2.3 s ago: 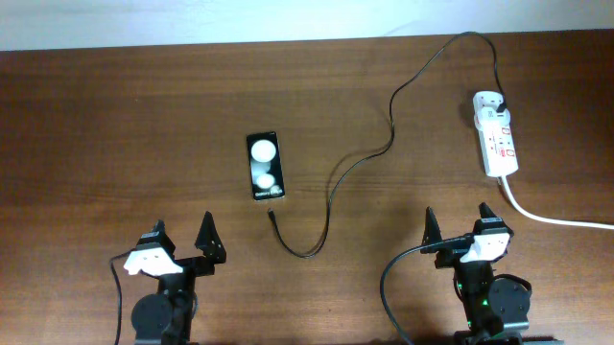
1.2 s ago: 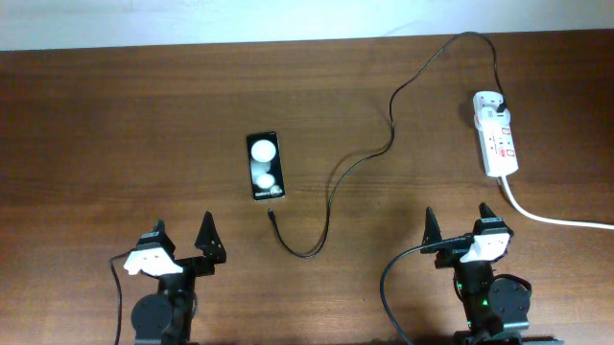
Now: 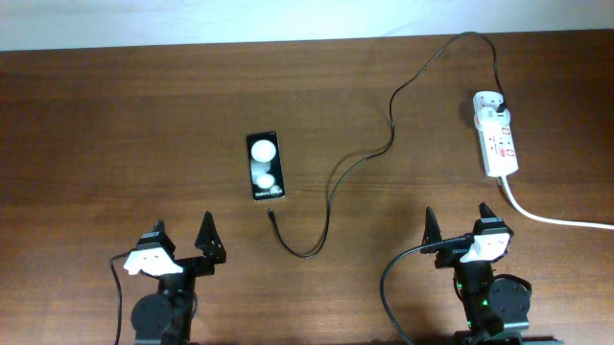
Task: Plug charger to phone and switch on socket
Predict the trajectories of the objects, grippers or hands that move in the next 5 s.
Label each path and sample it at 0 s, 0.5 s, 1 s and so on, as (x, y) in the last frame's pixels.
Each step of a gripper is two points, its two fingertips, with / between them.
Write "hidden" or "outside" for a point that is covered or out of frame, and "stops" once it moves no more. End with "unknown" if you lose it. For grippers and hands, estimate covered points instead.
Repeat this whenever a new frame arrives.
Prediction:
robot's left gripper: (163, 221)/(208, 214) (163, 221)/(208, 214) (163, 221)/(208, 214) (163, 222)/(207, 214) (163, 222)/(207, 214) (151, 225)/(199, 216) (98, 190)/(170, 190) (168, 152)/(219, 147) (193, 170)/(237, 164) (204, 182)/(246, 176) (206, 178)/(248, 173)

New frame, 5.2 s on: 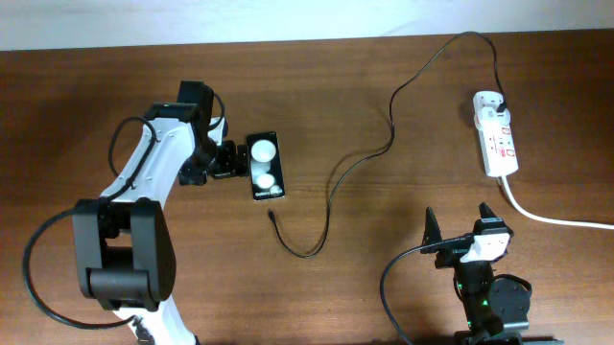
black smartphone: (266, 166) (266, 166) (266, 166) (266, 166) (266, 167) (267, 168) (266, 185) stops
robot's left gripper: (207, 179)/(248, 172) (228, 166)/(268, 154) (241, 163)/(282, 151) (245, 160)/(284, 148) (249, 173)/(289, 168) (254, 175)/(286, 173) (249, 191)/(289, 188) (250, 183)/(290, 180) stops

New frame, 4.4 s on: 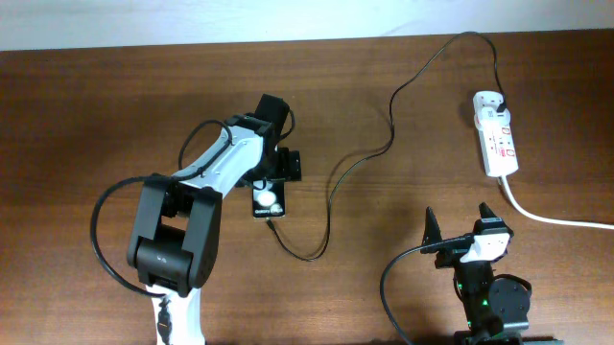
black smartphone: (269, 184) (269, 184) (271, 184) (273, 184) (271, 177) (264, 161) (272, 175) (267, 165) (277, 171) (286, 177) (286, 177)
robot's left gripper: (255, 181)/(295, 177) (251, 183)/(292, 180) (259, 183)/(291, 182) (256, 183)/(294, 182) (260, 183)/(291, 182) (249, 161)/(282, 157) (262, 176)/(286, 170) (253, 160)/(269, 154) (256, 163)/(270, 157) (265, 175)/(304, 177) (273, 170)/(309, 174)

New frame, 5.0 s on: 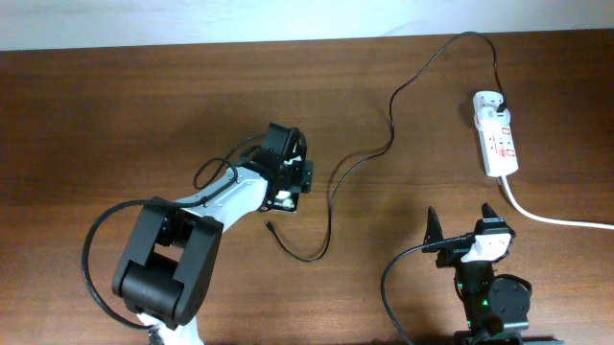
black smartphone: (286, 177) (284, 194) (286, 196) (273, 169) (264, 149) (268, 154) (273, 159) (273, 160) (273, 160) (272, 161) (263, 136)
robot's left gripper: (273, 170)/(309, 174) (255, 192)/(295, 199) (273, 186)/(308, 198) (279, 187)/(305, 195) (247, 141)/(267, 134) (267, 161)/(278, 158) (268, 161)/(278, 157) (268, 161)/(278, 157) (268, 161)/(278, 157) (266, 161)/(278, 157) (268, 139)/(267, 145)
robot's right gripper: (432, 209)/(482, 206) (432, 209)/(482, 206) (432, 209)/(482, 206) (432, 209)/(482, 206) (432, 209)/(482, 206) (432, 209)/(482, 206) (426, 207)/(477, 193) (379, 159)/(404, 152) (268, 186)/(296, 173) (275, 174)/(275, 173) (273, 146)/(273, 146)

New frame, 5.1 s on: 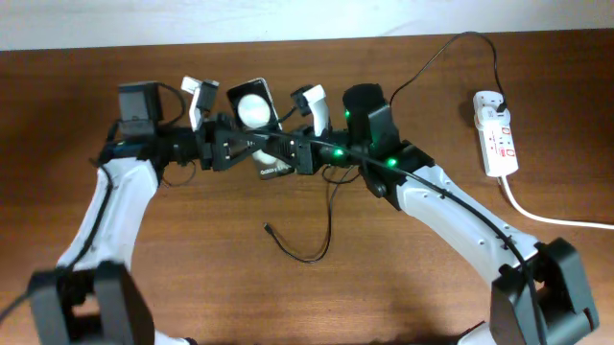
black smartphone: (261, 129) (248, 131) (250, 137) (261, 160) (279, 192) (280, 195) (276, 195) (250, 165) (244, 173) stops
robot's left gripper: (264, 130)/(264, 142) (256, 122)/(256, 122) (257, 120)/(257, 120) (275, 161)/(275, 161) (284, 182)/(284, 182) (284, 189)/(285, 189) (282, 190)/(283, 190) (257, 136)/(257, 136) (254, 163)/(254, 163) stops
robot's right gripper: (266, 147)/(266, 146) (255, 150)/(256, 149) (255, 162)/(262, 139) (353, 160)/(384, 167) (367, 165)/(404, 171) (367, 165)/(404, 171) (367, 165)/(404, 171) (367, 165)/(404, 171) (367, 165)/(404, 171) (358, 168)/(391, 176) (368, 185)/(379, 188)

